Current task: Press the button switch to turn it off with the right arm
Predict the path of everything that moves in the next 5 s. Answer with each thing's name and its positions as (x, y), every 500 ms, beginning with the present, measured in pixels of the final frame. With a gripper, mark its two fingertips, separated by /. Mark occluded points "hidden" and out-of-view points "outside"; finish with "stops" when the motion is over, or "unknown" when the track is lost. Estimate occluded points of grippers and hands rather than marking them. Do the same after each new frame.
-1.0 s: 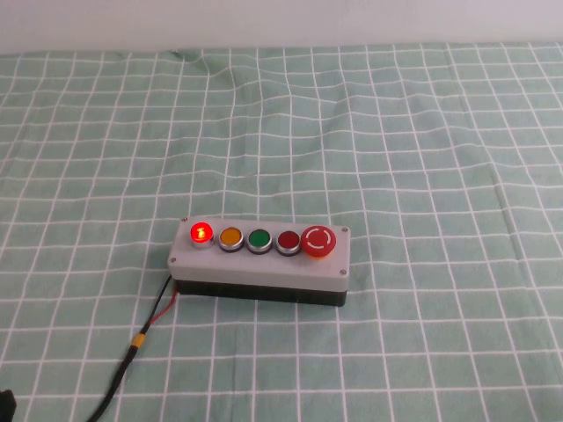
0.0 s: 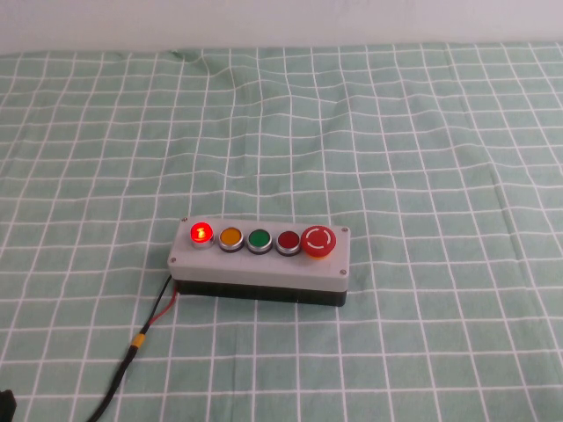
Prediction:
robot's right gripper: outside outside outside outside outside outside (464, 46)/(464, 46) (321, 118)/(321, 118) (195, 182)/(195, 182) (209, 235)/(209, 235) (180, 152)/(181, 152)

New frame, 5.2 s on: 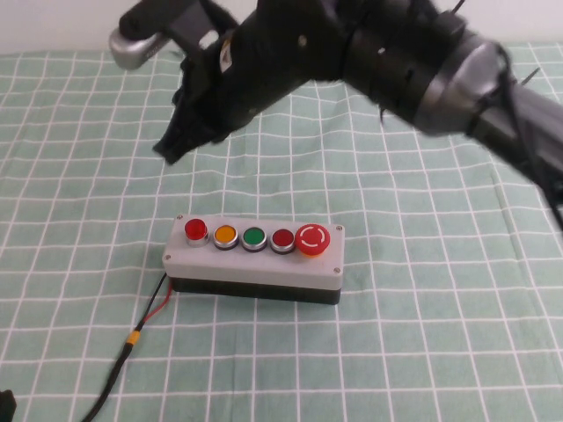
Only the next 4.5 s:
robot's right gripper: (186, 124)/(186, 124) outside outside outside outside outside outside outside outside outside

